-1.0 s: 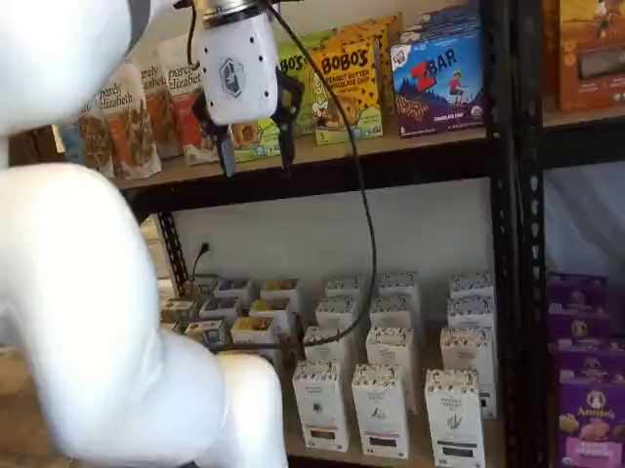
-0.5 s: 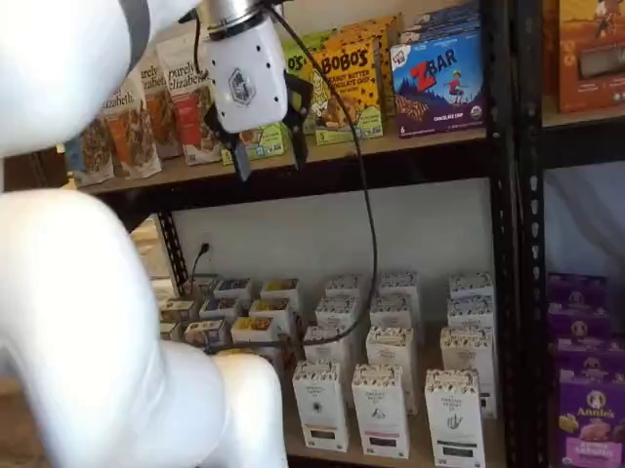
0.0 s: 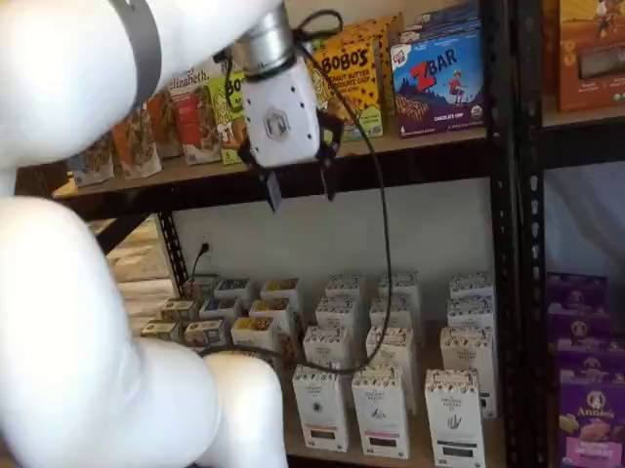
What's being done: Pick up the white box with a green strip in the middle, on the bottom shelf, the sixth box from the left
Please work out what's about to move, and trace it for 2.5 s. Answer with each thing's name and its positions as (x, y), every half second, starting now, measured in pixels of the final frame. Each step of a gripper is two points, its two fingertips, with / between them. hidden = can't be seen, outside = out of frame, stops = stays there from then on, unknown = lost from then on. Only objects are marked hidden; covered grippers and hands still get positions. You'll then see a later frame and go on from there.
gripper: (279, 202)/(330, 192) (314, 264)/(362, 256) (328, 304)/(374, 301) (337, 339)/(380, 338) (360, 367)/(403, 364) (376, 378)/(417, 376)

